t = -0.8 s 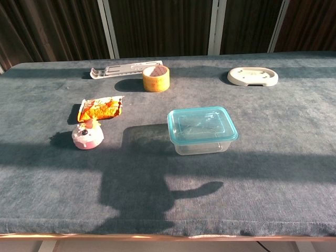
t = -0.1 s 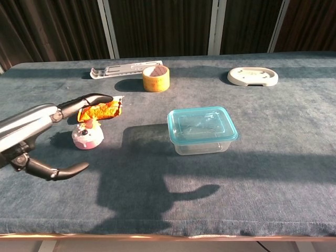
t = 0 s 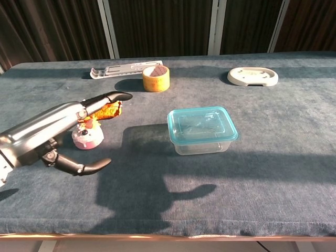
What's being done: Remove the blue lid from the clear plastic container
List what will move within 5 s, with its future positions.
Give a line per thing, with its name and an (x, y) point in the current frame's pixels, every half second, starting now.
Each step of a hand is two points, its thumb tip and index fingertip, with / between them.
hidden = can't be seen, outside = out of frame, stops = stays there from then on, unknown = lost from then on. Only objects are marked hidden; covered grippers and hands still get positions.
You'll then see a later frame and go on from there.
blue plastic lid: (202, 125) (202, 125) (202, 125) (203, 123) (206, 123) (205, 139) (206, 143) (206, 147) stops
clear plastic container: (202, 132) (202, 132) (202, 131) (203, 130) (206, 130) (204, 145) (205, 150) (206, 154) stops
left robot hand: (110, 160)/(132, 96) (170, 152)/(185, 99) (180, 152)/(193, 103) (188, 151)/(199, 105) (189, 149)/(200, 103) (184, 165)/(201, 115) (185, 170)/(202, 119) (185, 173)/(202, 122) (185, 174)/(202, 123) (184, 175)/(202, 124) (184, 177)/(203, 126)
right robot hand: outside outside outside outside outside outside outside (243, 172)/(229, 158) (233, 173)/(222, 161) (235, 173)/(224, 162) (236, 171)/(226, 159)

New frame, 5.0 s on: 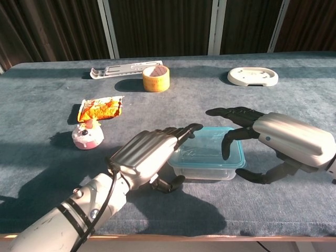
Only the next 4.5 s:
blue plastic lid: (207, 147) (208, 146) (210, 146) (212, 147) (215, 142) (211, 127) (220, 90) (252, 99) (271, 123) (271, 128)
clear plastic container: (206, 154) (207, 153) (209, 154) (212, 156) (214, 155) (213, 151) (211, 157) stops
left robot hand: (184, 177)/(203, 126) (182, 180)/(203, 130) (182, 181)/(204, 132) (183, 183)/(205, 133) (186, 183)/(209, 130) (180, 161)/(200, 104) (146, 132)/(162, 75) (101, 135)/(116, 82) (67, 146)/(81, 94) outside
right robot hand: (236, 171)/(226, 159) (238, 167)/(228, 155) (240, 159)/(230, 148) (238, 153)/(232, 144) (231, 148)/(232, 142) (225, 131)/(228, 125) (233, 93)/(236, 87) (260, 104)/(250, 88) (289, 140)/(257, 99) outside

